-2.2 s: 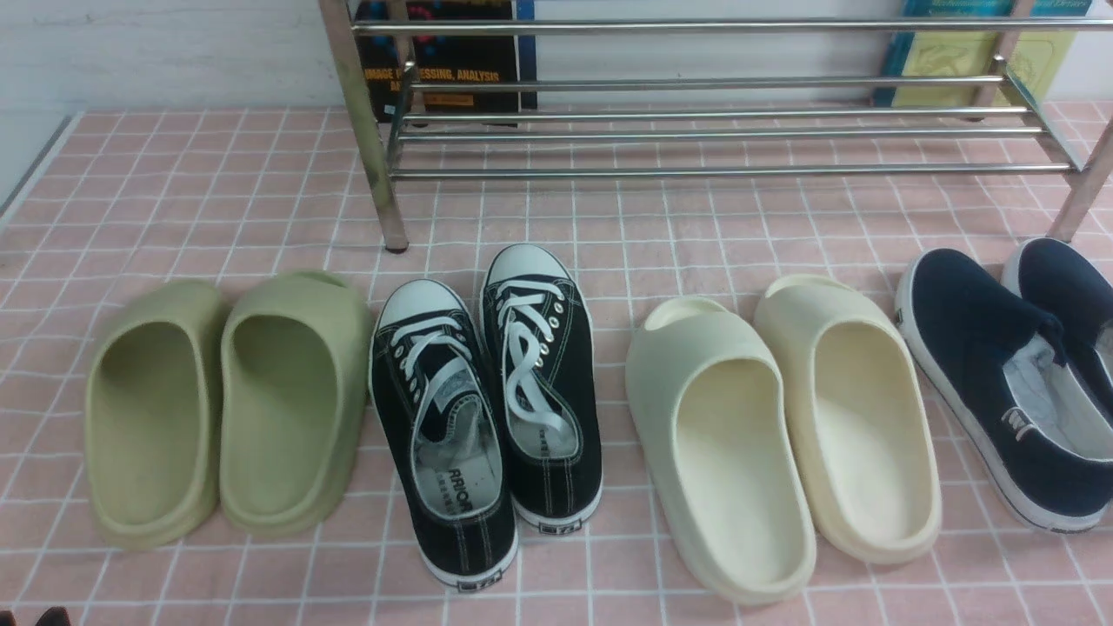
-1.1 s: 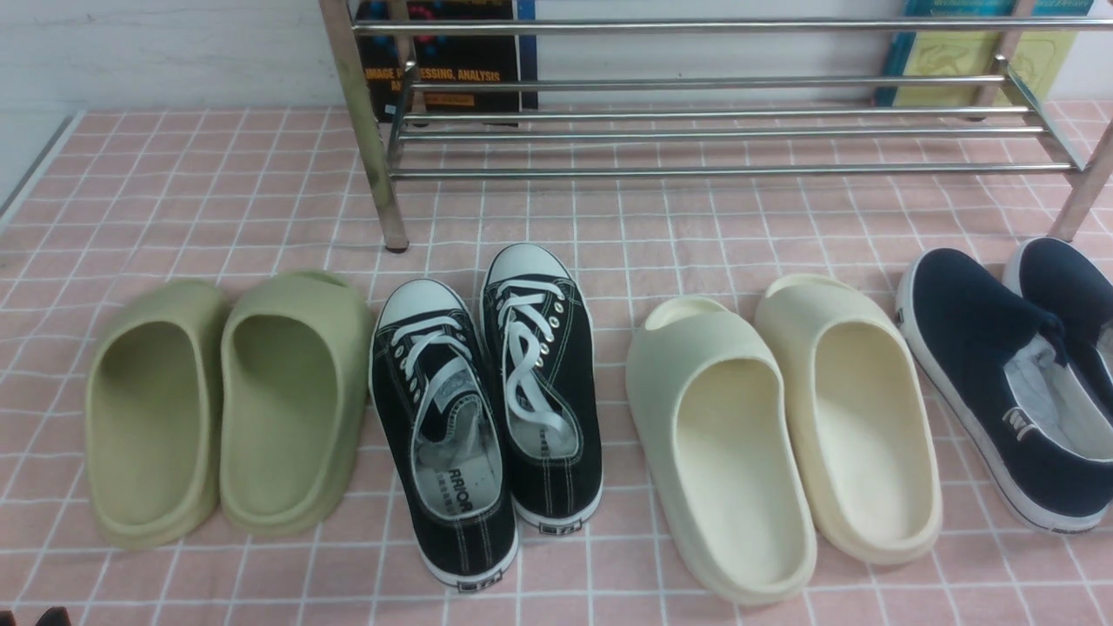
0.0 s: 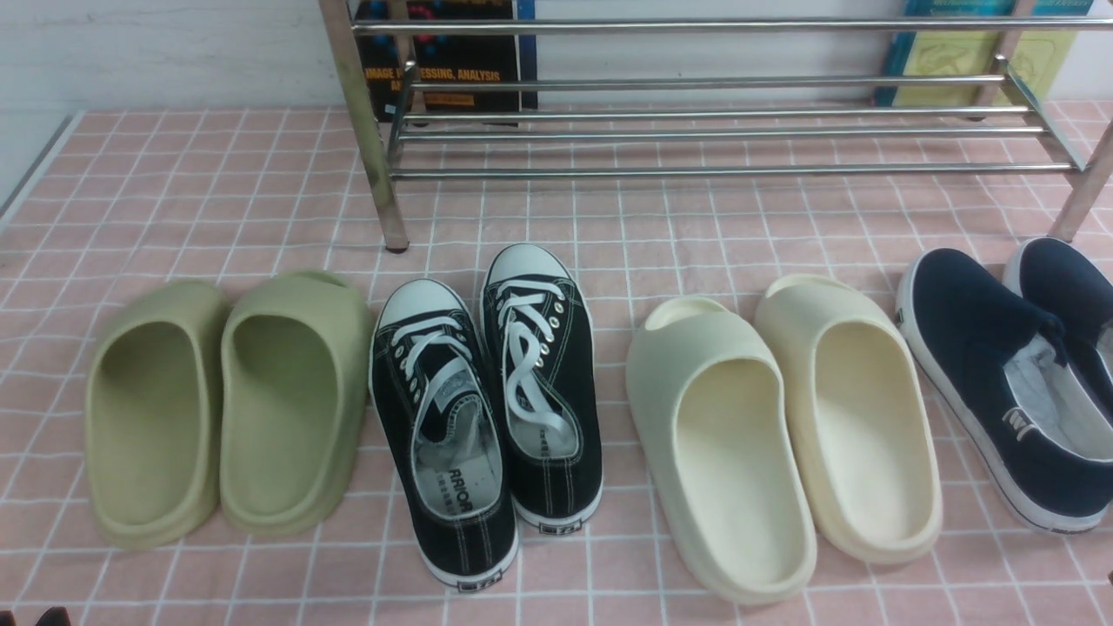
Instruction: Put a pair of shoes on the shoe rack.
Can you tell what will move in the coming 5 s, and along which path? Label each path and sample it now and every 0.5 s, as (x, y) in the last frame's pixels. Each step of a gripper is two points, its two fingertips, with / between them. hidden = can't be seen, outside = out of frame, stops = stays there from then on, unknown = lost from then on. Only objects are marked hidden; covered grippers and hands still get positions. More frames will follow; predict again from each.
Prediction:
navy slip-on shoe: (1016, 386) (1016, 386) (1016, 386) (1016, 386) (1017, 385) (1018, 303) (978, 164) (910, 111) (889, 103) (885, 111) (885, 111)
robot's right gripper: outside outside outside (1054, 423)/outside (1007, 447)/(1027, 441) (1033, 329)/(1040, 328) (972, 194)/(979, 192) (897, 132)/(903, 131) (882, 114)/(907, 108) (943, 99)/(1015, 86) (1107, 435)/outside

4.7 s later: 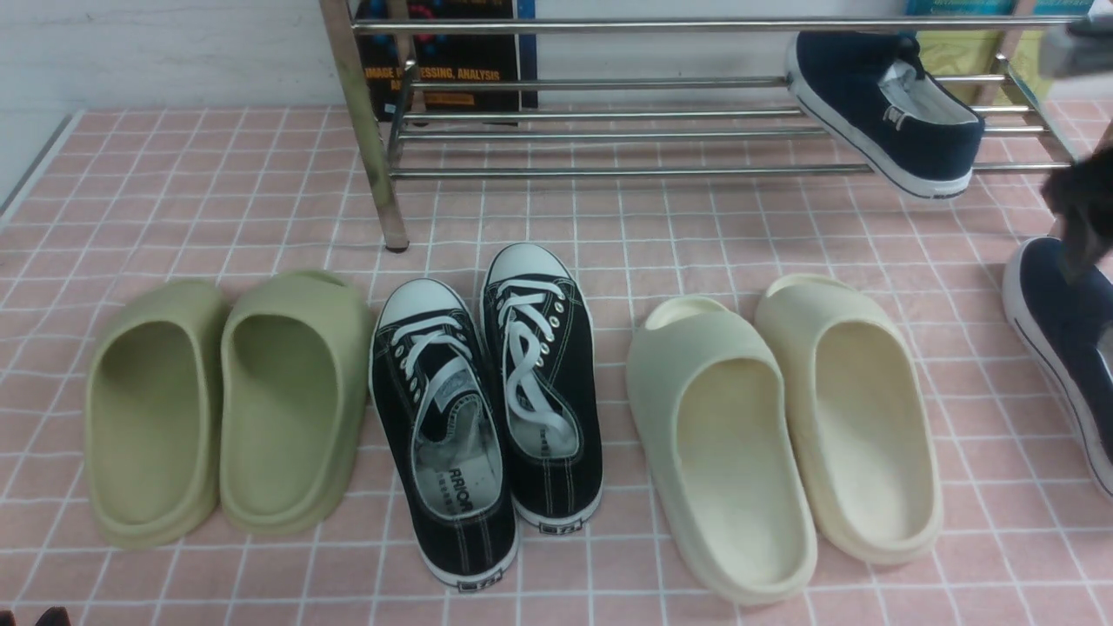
navy slip-on shoe: (1078, 351) (1078, 351) (1084, 324) (1064, 226) (1027, 124) (1007, 101) (1002, 97) (999, 101) (996, 107) (993, 112) (991, 115)
robot's right gripper: (1065, 270)/outside (1088, 430)/outside outside (1100, 246)/(1104, 246) (1025, 152)/(1029, 151) (990, 137)/(993, 136) (1004, 132)/(1008, 131) (981, 127)/(991, 124) (991, 113)/(1052, 94) (991, 197)/(991, 197) (1015, 195)/(1016, 195)

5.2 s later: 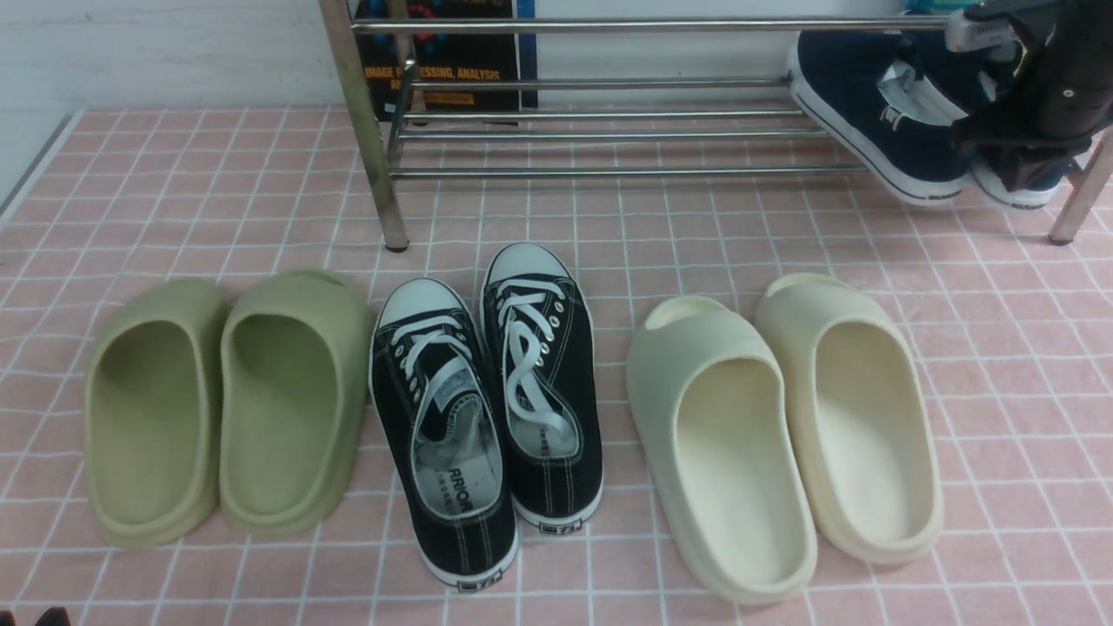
robot's right gripper: (1005, 182)/(1006, 182) (1062, 109)/(1064, 109) outside outside outside outside outside stops

